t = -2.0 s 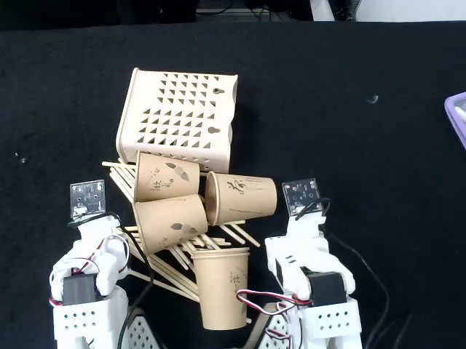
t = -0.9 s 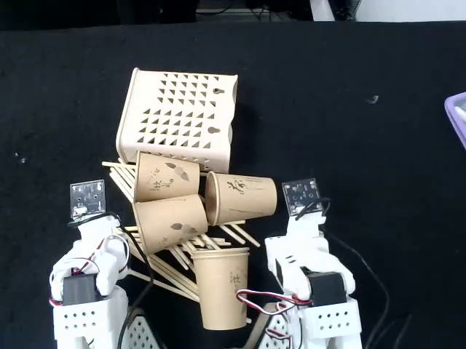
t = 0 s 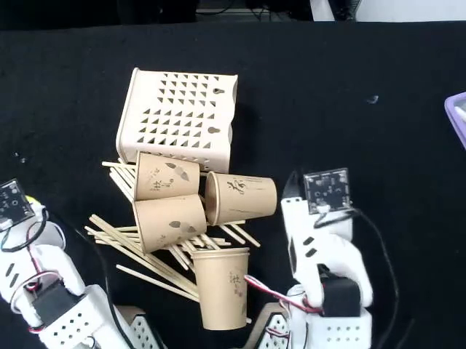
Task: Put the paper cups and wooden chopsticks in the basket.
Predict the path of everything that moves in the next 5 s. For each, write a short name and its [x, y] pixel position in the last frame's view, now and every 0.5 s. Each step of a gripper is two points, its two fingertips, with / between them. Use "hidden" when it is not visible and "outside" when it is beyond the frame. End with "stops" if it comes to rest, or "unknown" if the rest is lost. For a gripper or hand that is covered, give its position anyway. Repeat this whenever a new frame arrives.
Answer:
beige plastic basket: [178, 120] [178, 120] [178, 120] [163, 109] [144, 96] [107, 92] [109, 90] [108, 89] [117, 91] [139, 84] [133, 85]
brown paper cup: [169, 222] [169, 222] [169, 222] [168, 221] [168, 219] [165, 214] [163, 210] stops
brown paper cup: [166, 177] [166, 177] [166, 177] [166, 177] [166, 176] [166, 171] [167, 167] stops
left gripper: [28, 196]/[16, 202] [28, 140]/[0, 170] [85, 126]/[70, 152] [98, 122]/[88, 143] [100, 120]/[93, 137] [86, 100]/[81, 115] [67, 71]/[61, 82] [99, 71]/[92, 89] [120, 91]/[107, 106] [139, 89]/[120, 100] [129, 85]/[112, 100]
right gripper: [294, 171]/[306, 172] [356, 171]/[393, 164] [321, 115]/[356, 112] [309, 116]/[341, 114] [303, 133]/[333, 129] [300, 140]/[330, 135] stops

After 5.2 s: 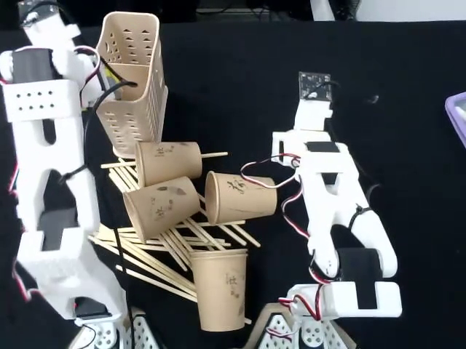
beige plastic basket: [131, 85] [143, 94] [165, 104] [164, 104] [173, 109] [181, 111] [178, 107] stops
brown paper cup: [240, 198] [240, 198] [240, 198] [240, 198] [241, 201] [241, 202] [241, 200] [240, 199] [239, 201] [236, 207] [234, 207]
brown paper cup: [161, 209] [165, 216] [172, 225] [169, 222] [170, 224] [171, 225] [170, 223] stops
brown paper cup: [168, 164] [169, 169] [170, 174] stops
left gripper: [125, 84]/[109, 100] [126, 95]/[113, 108] [130, 100]/[119, 113] [129, 101]/[119, 114] [137, 107]/[125, 119] [150, 107]/[130, 120] [139, 88]/[121, 103] [89, 106]/[83, 117] [83, 155]/[82, 173] [93, 175]/[98, 206] [92, 174]/[99, 209]
right gripper: [300, 142]/[330, 137] [300, 142]/[330, 138] [300, 142]/[330, 138] [300, 142]/[330, 138] [300, 142]/[330, 138] [300, 142]/[330, 138] [300, 142]/[330, 138] [288, 148]/[318, 143] [252, 170]/[280, 160] [219, 200]/[244, 182] [219, 205]/[235, 192]

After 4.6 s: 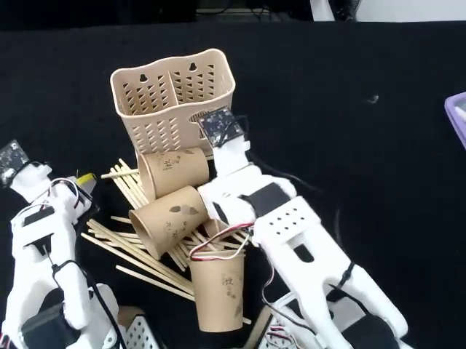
brown paper cup: [234, 209] [234, 207] [239, 203] [235, 210] [237, 150] [239, 91] [220, 80] [200, 84] stops
left gripper: [92, 174]/[99, 209] [92, 174]/[99, 209] [92, 174]/[99, 209] [92, 174]/[99, 209] [92, 174]/[99, 209] [92, 174]/[99, 209] [93, 175]/[99, 209] [94, 176]/[100, 210] [94, 176]/[100, 210] [71, 181]/[81, 211] [55, 184]/[67, 212]
right gripper: [214, 206]/[238, 186] [220, 205]/[234, 193] [227, 216]/[236, 208] [241, 201]/[249, 195] [249, 139]/[259, 134] [258, 76]/[269, 73] [240, 64]/[254, 59] [221, 64]/[241, 56] [207, 115]/[234, 99] [172, 191]/[195, 172] [153, 231]/[169, 216]

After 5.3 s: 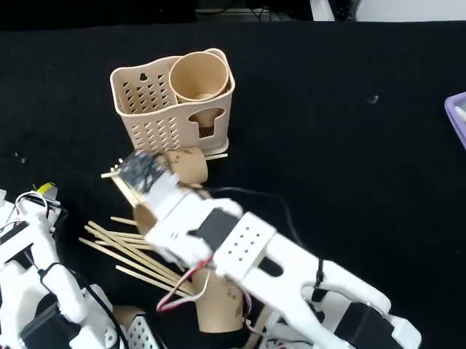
brown paper cup: [173, 214] [185, 209] [203, 135] [194, 72] [198, 64] [197, 77] stops
brown paper cup: [171, 173] [171, 173] [171, 173] [171, 173] [171, 173] [171, 173] [171, 173] [171, 173] [170, 173] [191, 169] [224, 159]
right gripper: [160, 221]/[170, 212] [200, 198]/[208, 192] [228, 112]/[240, 108] [221, 49]/[233, 47] [221, 43]/[235, 40] [207, 74]/[227, 67] [178, 124]/[198, 113] [149, 173]/[170, 159] [141, 181]/[156, 170] [171, 168]/[181, 161] [242, 148]/[251, 144]

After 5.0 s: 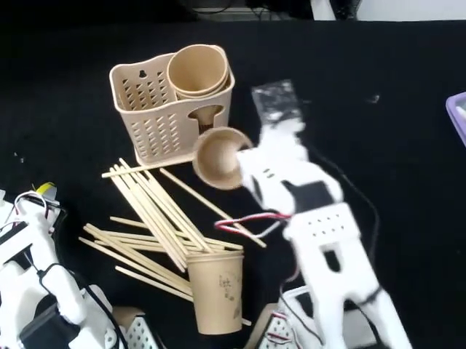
brown paper cup: [224, 159] [215, 126] [206, 93] [197, 60] [197, 66] [197, 72] stops
nested brown paper cups: [216, 292] [216, 292] [216, 292] [216, 292] [216, 292] [216, 292] [215, 291] [214, 290] [204, 266] [192, 236] [236, 249]
right gripper: [242, 148]/[251, 144] [236, 115]/[245, 112] [229, 83]/[239, 79] [222, 51]/[232, 47] [232, 73]/[251, 67] [242, 95]/[269, 86] [226, 173]/[240, 158] [209, 251]/[211, 230] [201, 259]/[202, 242] [195, 250]/[198, 240] [241, 242]/[252, 230]

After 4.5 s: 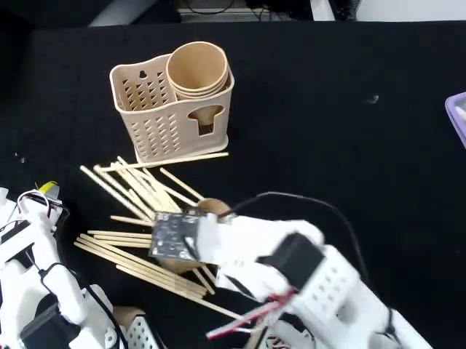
nested brown paper cups: [192, 236] [236, 249] [280, 262] [280, 262] [276, 265] [273, 267] [268, 273] [260, 283] [254, 292] [251, 294] [249, 296]
right gripper: [195, 250]/[198, 240] [241, 242]/[252, 230] [288, 234]/[306, 220] [304, 236]/[321, 224] [300, 242]/[313, 232] [293, 242]/[305, 236] [284, 246]/[295, 241] [268, 257]/[279, 251] [255, 267]/[265, 260] [250, 272]/[260, 264] [245, 276]/[255, 267]

